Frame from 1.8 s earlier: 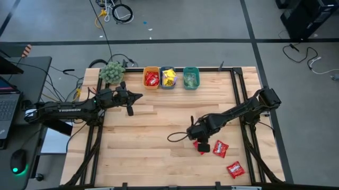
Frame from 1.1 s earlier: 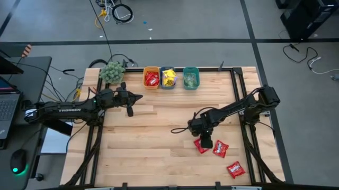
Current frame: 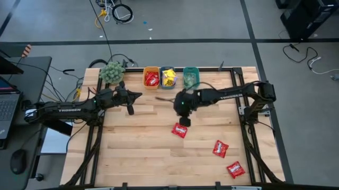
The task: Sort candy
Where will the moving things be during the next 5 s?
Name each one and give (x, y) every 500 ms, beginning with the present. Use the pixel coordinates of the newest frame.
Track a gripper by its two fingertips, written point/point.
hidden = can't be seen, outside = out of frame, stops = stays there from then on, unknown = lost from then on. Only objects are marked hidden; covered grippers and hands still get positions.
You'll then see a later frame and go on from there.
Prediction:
red candy packet: (180, 130) (180, 130) (179, 129) (173, 117) (169, 115) (167, 116) (167, 116) (168, 116) (169, 115) stops
robot's left gripper: (142, 94)/(142, 94) (142, 95)/(142, 95) (143, 96)/(143, 96) (143, 97)/(144, 99) (150, 104)/(150, 109) (158, 113)/(159, 117) (162, 113)/(164, 115) (163, 115)/(164, 119) (166, 116)/(167, 120) (168, 115)/(169, 118) (169, 115)/(170, 118)
robot's right gripper: (176, 115)/(176, 115) (185, 131)/(186, 127) (184, 128)/(185, 126) (174, 116)/(174, 116) (166, 108)/(166, 108) (170, 112)/(170, 110) (170, 113)/(170, 109) (174, 117)/(174, 113) (177, 120)/(177, 120) (180, 116)/(180, 116) (176, 115)/(176, 115)

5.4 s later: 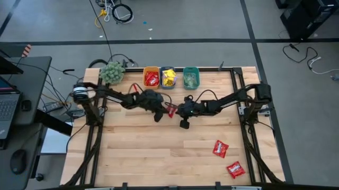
red candy packet: (171, 111) (153, 80) stops
red candy packet: (220, 149) (220, 149) (220, 149) (220, 149) (220, 149) (220, 149) (220, 149) (220, 149) (220, 149) (215, 146) (199, 131)
robot's left gripper: (169, 112)/(169, 112) (154, 83)/(155, 83) (151, 79)/(152, 80) (149, 75)/(152, 77) (151, 77)/(153, 79) (154, 77)/(154, 77) (152, 76)/(152, 76) (154, 74)/(154, 74) (158, 92)/(158, 92) (159, 100)/(159, 100) (158, 97)/(158, 97)
robot's right gripper: (176, 114)/(176, 114) (176, 107)/(176, 107) (176, 107)/(176, 107) (176, 107)/(176, 107) (176, 107)/(176, 107) (175, 107)/(175, 107) (175, 107)/(175, 107) (187, 115)/(187, 112) (212, 141)/(214, 136) (219, 148)/(220, 144) (201, 133)/(201, 132)

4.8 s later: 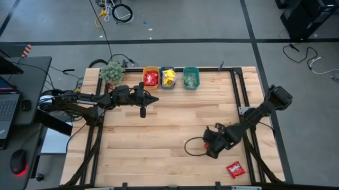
red candy packet: (211, 144) (182, 112) (165, 85) (151, 79) (150, 79) (151, 79) (151, 79) (154, 79) (156, 79) stops
robot's left gripper: (159, 99)/(159, 99) (157, 93)/(157, 93) (149, 86)/(149, 86) (145, 84)/(145, 84) (145, 84)/(145, 84) (139, 81)/(139, 81) (140, 78)/(140, 78) (146, 78)/(146, 78) (148, 77)/(148, 77) stops
robot's right gripper: (210, 142)/(210, 142) (181, 111)/(181, 111) (166, 81)/(166, 81) (152, 75)/(152, 74) (150, 76)/(151, 73) (161, 75)/(161, 75) (179, 78)/(179, 78) (194, 86)/(194, 86) (200, 83)/(200, 83) stops

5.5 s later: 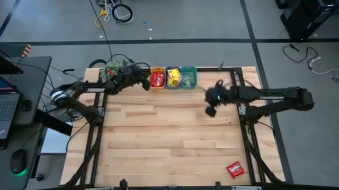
red candy packet: (236, 169) (236, 169) (236, 169) (230, 165) (221, 159) (219, 158) (219, 158) (219, 159) (217, 160) (208, 157) (198, 154)
robot's left gripper: (151, 73)/(151, 73) (155, 83)/(155, 83) (155, 83)/(155, 83) (154, 85)/(154, 85) (155, 84)/(155, 84) (155, 89)/(155, 89) (155, 92)/(155, 92) (155, 94)/(155, 94) (156, 96)/(156, 96) (156, 96)/(156, 96) (157, 102)/(157, 102)
robot's right gripper: (204, 99)/(204, 99) (218, 149)/(218, 145) (229, 174)/(229, 168) (231, 169)/(231, 169) (213, 150)/(213, 150) (205, 142)/(205, 141) (226, 158)/(225, 150) (225, 159)/(225, 154) (219, 154)/(219, 154) (223, 164)/(223, 164) (218, 161)/(218, 161)

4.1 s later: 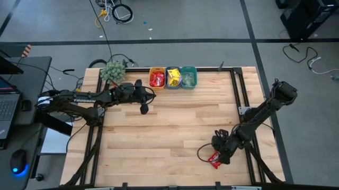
red candy packet: (216, 160) (206, 156) (196, 153) (186, 149) (182, 141) (177, 132) (174, 126) (174, 126) (173, 126) (170, 125) (167, 118)
robot's left gripper: (156, 96)/(156, 96) (156, 97)/(156, 97) (157, 104)/(157, 104) (157, 112)/(157, 112) (159, 116)/(159, 116) (159, 116)/(159, 116) (160, 117)/(161, 119) (165, 116)/(167, 121) (170, 118)/(171, 122) (170, 122)/(170, 126) (168, 124)/(168, 124)
robot's right gripper: (216, 151)/(216, 151) (226, 165)/(226, 165) (212, 157)/(212, 157) (185, 134)/(185, 134) (189, 151)/(189, 151) (181, 140)/(181, 140) (173, 124)/(173, 124) (176, 126)/(176, 124) (180, 132)/(180, 131) (177, 126)/(177, 125) (178, 125)/(178, 125)

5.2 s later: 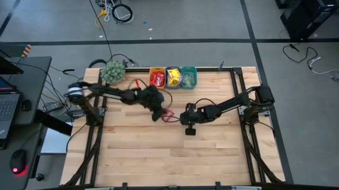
red candy packet: (166, 115) (157, 80) stops
robot's left gripper: (166, 114)/(166, 114) (158, 79)/(158, 79) (157, 72)/(158, 72) (157, 72)/(159, 73) (154, 68)/(157, 71) (158, 72)/(158, 73) (155, 74)/(155, 74) (158, 72)/(158, 72) (157, 77)/(157, 77) (162, 73)/(162, 73) (159, 85)/(159, 85)
robot's right gripper: (183, 121)/(183, 121) (183, 117)/(183, 116) (183, 117)/(183, 116) (183, 117)/(183, 116) (183, 117)/(183, 117) (182, 117)/(182, 117) (182, 117)/(182, 117) (180, 117)/(180, 117) (180, 117)/(180, 117) (175, 115)/(175, 115) (177, 108)/(177, 108)

